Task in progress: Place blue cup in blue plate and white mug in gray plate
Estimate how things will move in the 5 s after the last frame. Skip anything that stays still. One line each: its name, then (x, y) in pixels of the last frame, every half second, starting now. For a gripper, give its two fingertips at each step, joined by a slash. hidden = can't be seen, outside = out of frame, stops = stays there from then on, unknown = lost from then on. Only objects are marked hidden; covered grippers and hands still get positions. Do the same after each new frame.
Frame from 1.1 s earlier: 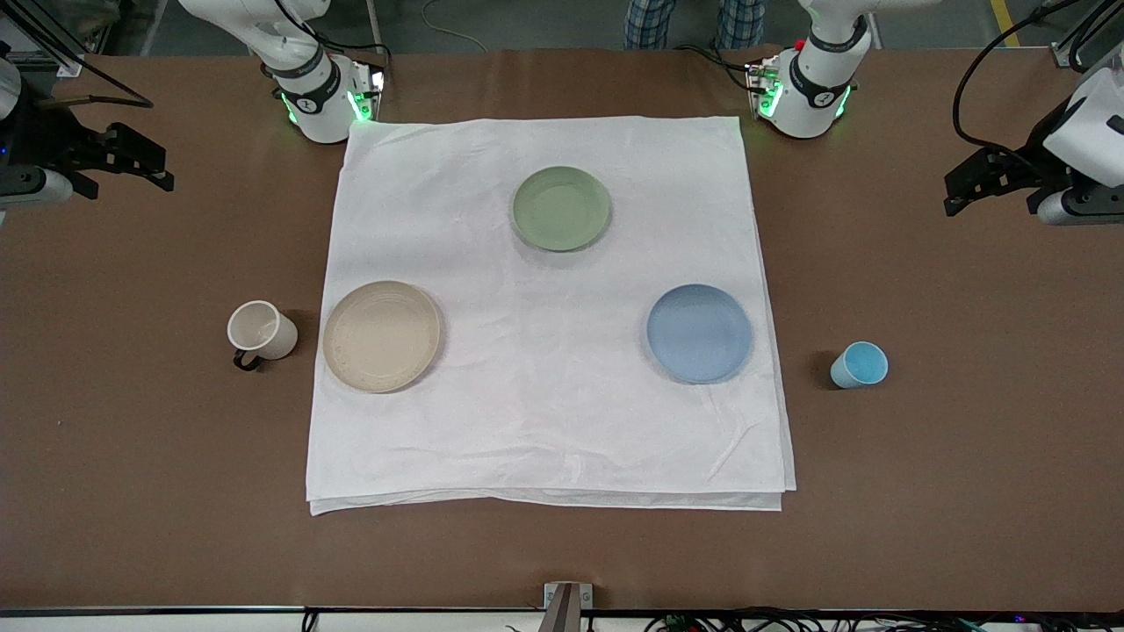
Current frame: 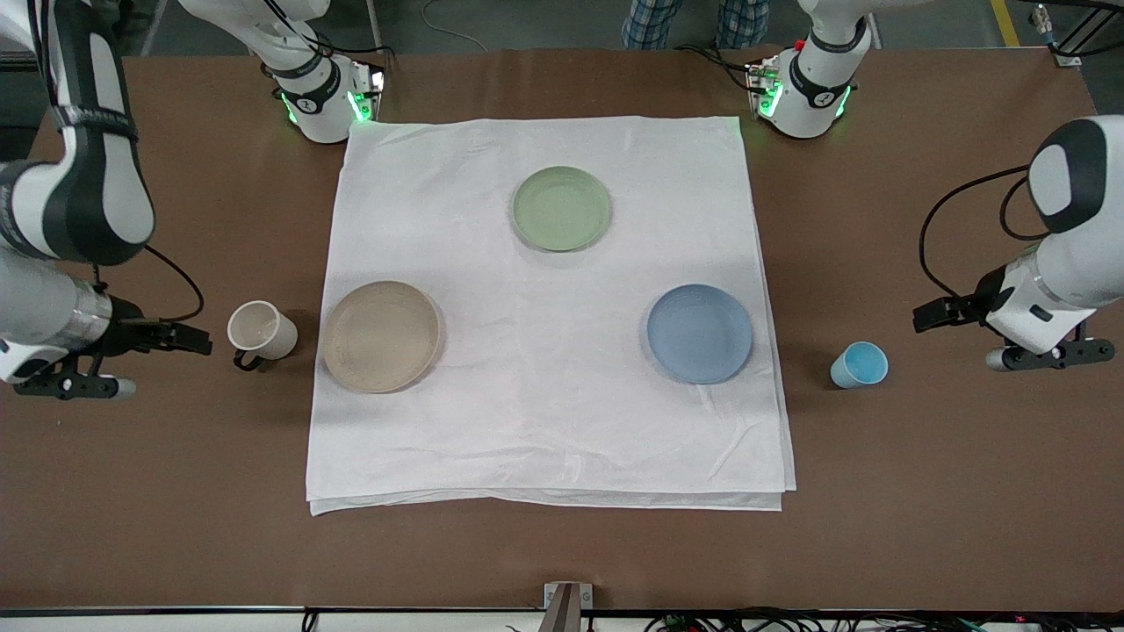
white mug: (260, 334) (260, 334) (262, 331) (269, 322) (314, 317) (375, 316) stops
blue cup: (859, 365) (859, 365) (859, 365) (854, 369) (797, 358) (719, 340) (706, 340) stops
robot's left gripper: (917, 327)/(975, 322) (878, 361)/(920, 356) (866, 367)/(898, 363) (867, 367)/(869, 367) (816, 364)/(818, 364) (730, 339)/(732, 338) (709, 338)/(721, 333) (746, 363)/(790, 346) (876, 338)/(938, 321) (939, 266)/(1012, 260) (928, 210)/(1002, 207)
robot's right gripper: (152, 346)/(208, 348) (217, 349)/(260, 361) (234, 345)/(264, 354) (246, 345)/(254, 348) (319, 332)/(328, 336) (354, 332)/(367, 338) (318, 328)/(363, 342) (162, 302)/(221, 305) (112, 286)/(175, 287) (112, 269)/(176, 269) (99, 206)/(165, 205)

